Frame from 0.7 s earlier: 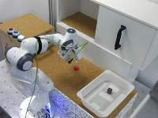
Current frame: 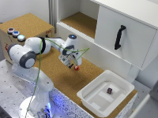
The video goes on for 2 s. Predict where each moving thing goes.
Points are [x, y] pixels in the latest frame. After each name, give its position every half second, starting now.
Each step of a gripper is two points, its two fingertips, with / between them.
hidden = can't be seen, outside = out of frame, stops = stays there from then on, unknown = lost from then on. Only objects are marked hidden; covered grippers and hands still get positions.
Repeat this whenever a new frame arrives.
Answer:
gripper: [76, 65]/[71, 60] [78, 65]/[72, 60] [79, 67]/[73, 62] [79, 67]/[74, 63] [78, 65]/[76, 63]

